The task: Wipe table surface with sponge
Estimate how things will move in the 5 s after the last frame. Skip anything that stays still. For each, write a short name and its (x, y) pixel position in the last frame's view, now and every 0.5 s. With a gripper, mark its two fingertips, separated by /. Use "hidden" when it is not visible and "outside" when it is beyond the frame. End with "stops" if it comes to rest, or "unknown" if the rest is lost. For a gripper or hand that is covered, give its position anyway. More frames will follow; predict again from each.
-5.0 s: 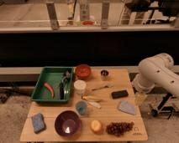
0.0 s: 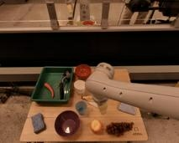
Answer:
robot's right gripper: (104, 112)/(94, 92) (101, 112)/(91, 92) (99, 111)/(88, 92) (96, 111)/(83, 93) (94, 110)/(80, 94) (91, 110)/(76, 95) (89, 110)/(73, 96) (88, 111)/(71, 97) (86, 112)/(69, 99) (83, 113)/(65, 102) (81, 114)/(62, 105)

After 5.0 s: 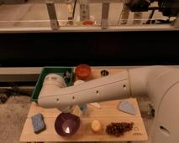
robot's right gripper: (81, 114)/(62, 105) (78, 114)/(59, 108) (78, 114)/(58, 109) (77, 114)/(57, 109) (76, 114)/(56, 110) (75, 113)/(54, 111) (73, 113)/(52, 112) (72, 112)/(51, 112) (70, 111)/(49, 112) (68, 110)/(47, 112) (61, 109)/(40, 113)

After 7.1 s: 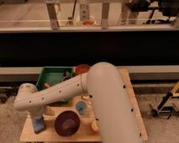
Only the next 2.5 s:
robot's right gripper: (54, 113)/(33, 119) (53, 114)/(33, 120) (53, 115)/(32, 121) (51, 116)/(30, 122) (48, 117)/(27, 124) (44, 119)/(29, 125)

